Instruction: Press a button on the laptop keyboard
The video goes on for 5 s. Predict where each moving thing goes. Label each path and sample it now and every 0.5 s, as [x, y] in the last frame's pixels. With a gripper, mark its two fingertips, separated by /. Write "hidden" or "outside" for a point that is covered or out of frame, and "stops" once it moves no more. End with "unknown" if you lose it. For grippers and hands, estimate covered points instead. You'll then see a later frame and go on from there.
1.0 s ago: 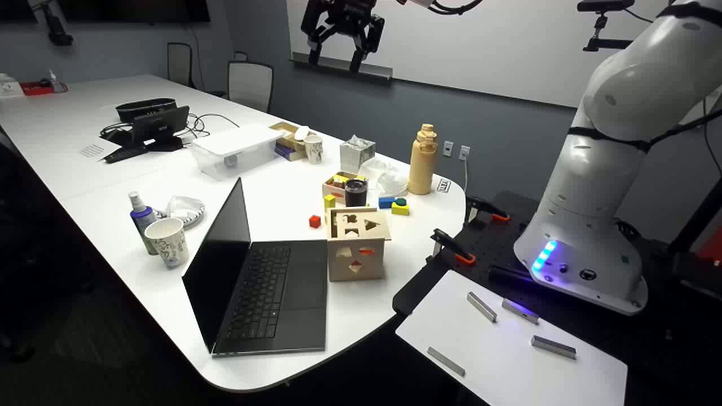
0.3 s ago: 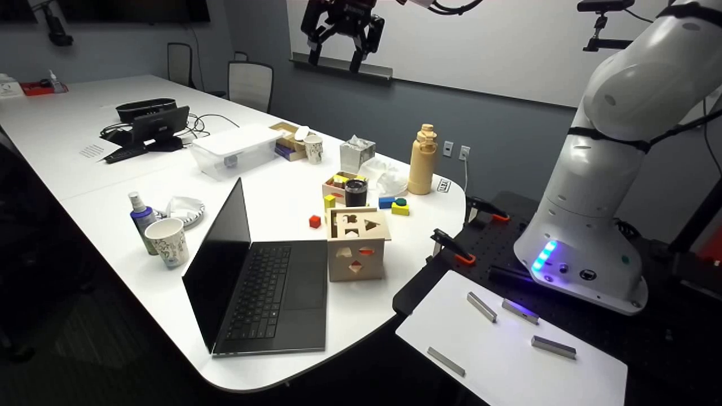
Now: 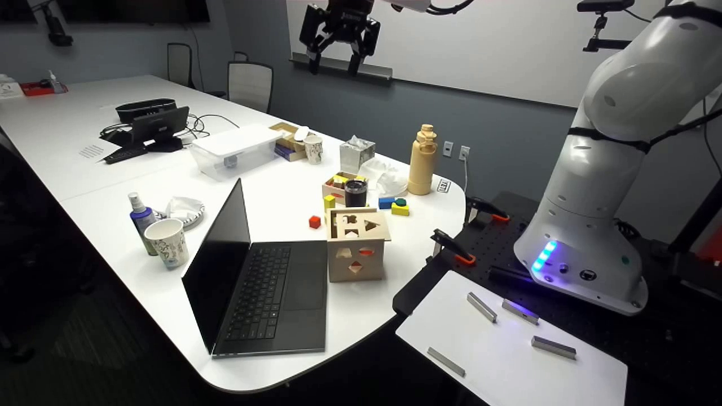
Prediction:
gripper: [348, 75]/[312, 72] [302, 124]/[274, 135] [282, 176]/[260, 193] [279, 219]/[260, 238] [281, 244]/[263, 264] [276, 265]/[267, 276] [273, 280]/[273, 280] [275, 289]/[275, 289] [276, 290]/[275, 290] [270, 281]/[269, 282] [254, 236]/[251, 238]

